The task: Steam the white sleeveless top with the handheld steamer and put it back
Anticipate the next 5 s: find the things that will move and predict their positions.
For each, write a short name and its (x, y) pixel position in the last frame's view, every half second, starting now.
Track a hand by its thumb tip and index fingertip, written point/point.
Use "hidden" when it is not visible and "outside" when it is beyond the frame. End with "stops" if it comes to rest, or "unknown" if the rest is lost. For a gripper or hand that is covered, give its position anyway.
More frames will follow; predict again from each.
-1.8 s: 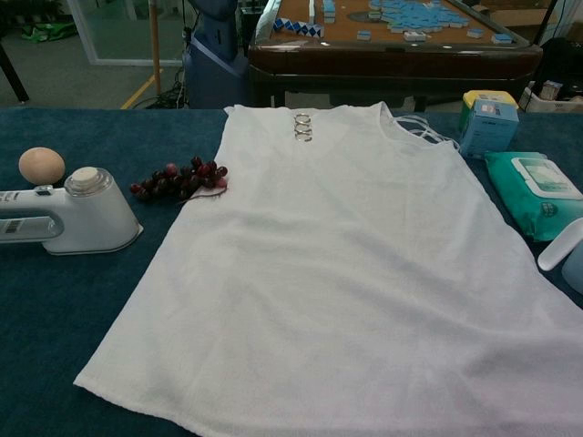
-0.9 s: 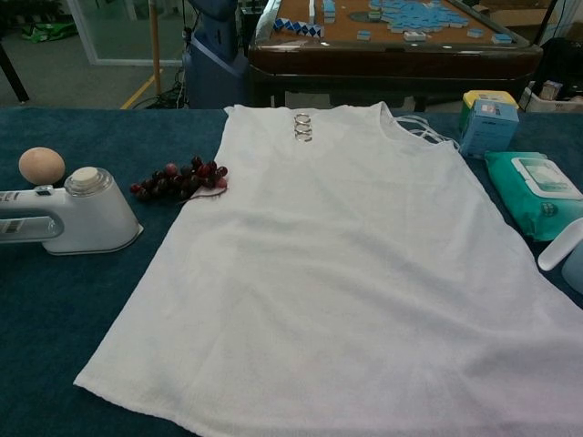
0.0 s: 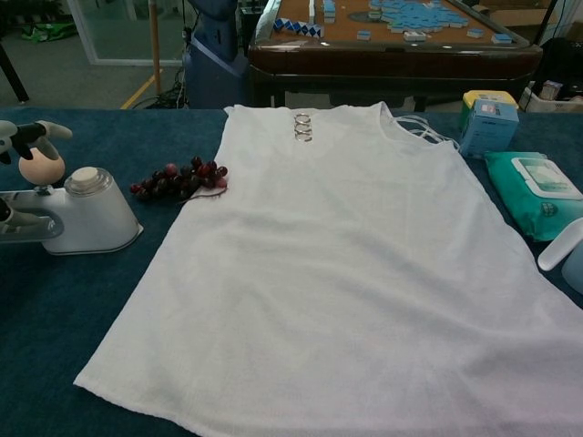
white handheld steamer: (75, 214) (73, 210) (77, 206) (80, 206) (86, 204) (92, 191) (124, 179) (177, 180) (224, 210) (250, 232) (255, 229)
left robot hand: (43, 220)/(71, 135) (47, 217)/(64, 155) (56, 210)/(69, 172) (61, 209)/(71, 178) (65, 204)/(73, 176) (69, 192)/(76, 162) (97, 181)/(105, 147) (148, 178)/(157, 138) (201, 204)/(210, 168) (229, 222)/(238, 190) (236, 221)/(244, 189)
right robot hand: outside outside outside outside outside outside outside (521, 251)/(413, 241) (451, 294)/(360, 288) (437, 323)/(356, 318) (437, 337)/(357, 332)

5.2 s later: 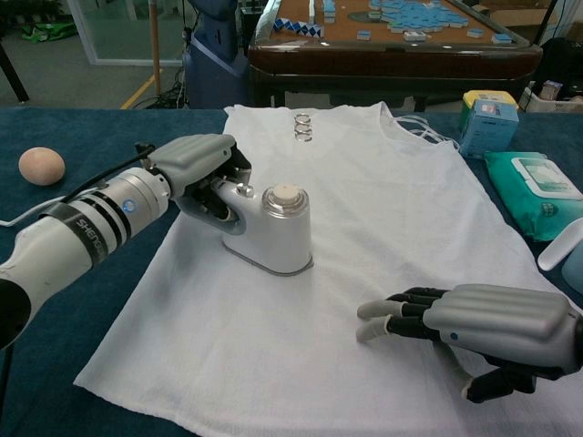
white handheld steamer: (255, 225) (224, 210) (186, 215) (174, 251) (185, 239) (219, 227) (223, 243) (205, 270) (200, 283) (233, 237) (228, 259)
left robot hand: (237, 218)/(244, 187) (206, 208)/(211, 177) (169, 218)/(172, 188) (149, 247)/(159, 214) (158, 231)/(171, 196) (198, 221)/(207, 187) (201, 237)/(211, 203) (179, 260)/(193, 226) (173, 273)/(187, 237) (211, 229)/(221, 196) (207, 255)/(215, 222)
right robot hand: (437, 341)/(357, 337) (438, 341)/(356, 335) (444, 343)/(362, 337) (450, 346)/(366, 340) (453, 349)/(368, 343) (450, 343)/(367, 338) (456, 350)/(373, 345) (471, 357)/(386, 351) (478, 361)/(391, 354) (476, 356)/(390, 350) (474, 356)/(388, 351)

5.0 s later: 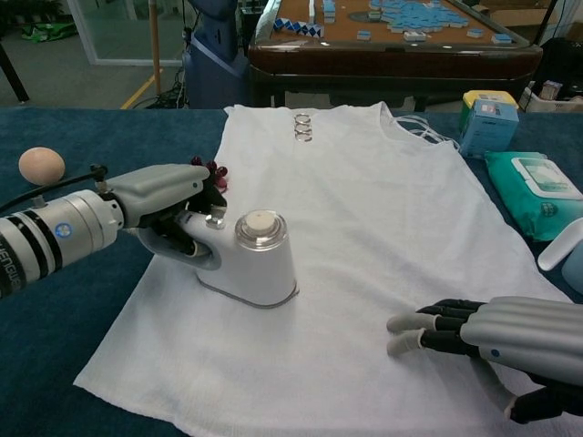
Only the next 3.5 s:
white handheld steamer: (230, 256) (211, 299) (185, 304) (151, 258) (104, 198) (88, 203) (84, 206) (84, 207)
left robot hand: (209, 252)/(217, 219) (181, 291)/(195, 254) (150, 296)/(167, 256) (116, 252)/(132, 215) (77, 199)/(86, 168) (66, 205)/(70, 175) (55, 210)/(82, 151) (14, 201)/(49, 121)
right robot hand: (474, 356)/(388, 351) (475, 361)/(388, 355) (476, 352)/(389, 338) (482, 319)/(397, 261) (523, 256)/(434, 131) (570, 248)/(495, 120) (581, 241)/(516, 107) outside

